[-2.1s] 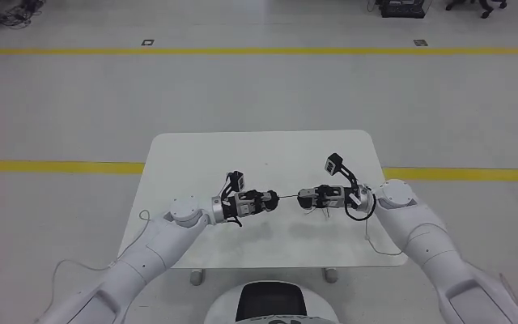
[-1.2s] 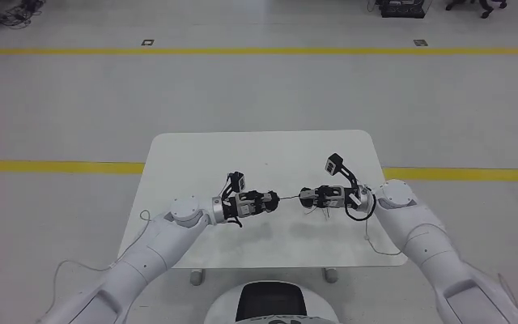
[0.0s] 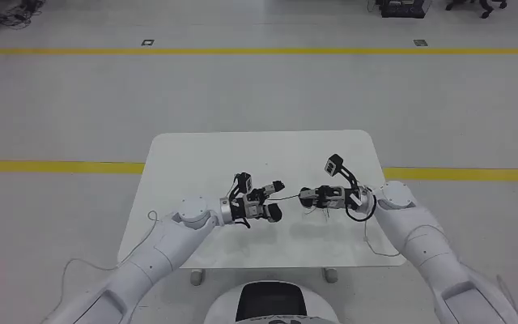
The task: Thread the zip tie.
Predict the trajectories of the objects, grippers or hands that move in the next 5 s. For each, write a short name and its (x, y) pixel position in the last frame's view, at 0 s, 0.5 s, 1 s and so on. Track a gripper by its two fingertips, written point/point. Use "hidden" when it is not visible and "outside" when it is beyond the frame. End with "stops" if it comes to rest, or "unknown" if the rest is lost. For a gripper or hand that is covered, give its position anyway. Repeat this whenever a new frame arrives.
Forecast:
robot's left gripper: (279, 213)/(280, 183) (283, 210)/(284, 179) (287, 215)/(288, 184) (284, 214)/(283, 182) (285, 213)/(284, 181) (289, 213)/(289, 184) (290, 213)/(290, 185) (290, 213)/(290, 186) (293, 207)/(293, 192) (294, 203)/(294, 197) (294, 202)/(294, 198)

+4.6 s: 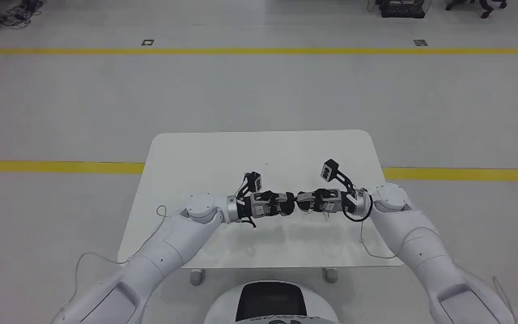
black zip tie: (282, 200) (281, 201) (281, 202) (281, 202) (281, 202) (276, 201) (267, 198) (257, 196) stops
robot's left gripper: (294, 203)/(294, 197) (294, 201)/(294, 199) (293, 201)/(293, 200) (293, 201)/(293, 200) (294, 201)/(294, 201) (289, 198)/(289, 198) (283, 195)/(283, 195) (268, 191)/(268, 191) stops
robot's right gripper: (295, 198)/(295, 199) (294, 200)/(294, 200) (294, 199)/(294, 200) (294, 200)/(294, 200) (293, 200)/(293, 201) (304, 184)/(300, 208) (307, 182)/(301, 210) (307, 182)/(301, 210) (293, 180)/(310, 187) (288, 186)/(313, 185) (290, 198)/(324, 191)

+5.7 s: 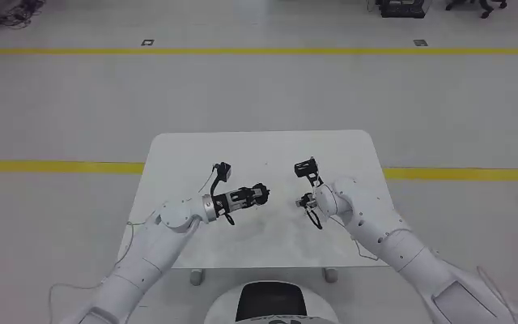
robot's right gripper: (294, 204)/(331, 192) (295, 207)/(331, 195) (296, 207)/(332, 194) (306, 203)/(324, 198) (309, 205)/(322, 201) (311, 207)/(321, 204) (312, 207)/(321, 205) (312, 208)/(319, 205) (313, 207)/(314, 206) (314, 205)/(320, 203) (316, 206)/(322, 204)

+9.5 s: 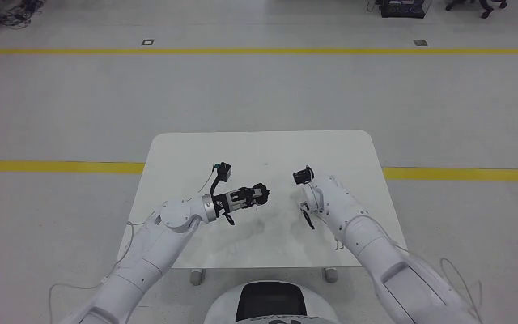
black zip tie: (255, 195) (255, 195) (255, 195) (255, 195) (255, 195) (262, 201) (269, 201) stops
black zip tie: hidden (319, 198) (316, 194) (308, 190) (300, 183) (296, 180) (295, 182) (294, 183) (293, 183) stops
robot's left gripper: (267, 191)/(267, 191) (267, 191)/(267, 191) (267, 191)/(267, 191) (267, 191)/(267, 191) (267, 191)/(267, 191) (274, 197)/(274, 196) (280, 196)/(280, 196) stops
robot's right gripper: (315, 206)/(316, 206) (319, 197)/(319, 197) (315, 193)/(315, 193) (304, 189)/(304, 189) (299, 182)/(299, 182) (295, 178)/(295, 178) (294, 181)/(294, 180) (293, 182)/(293, 182) (292, 181)/(292, 181) stops

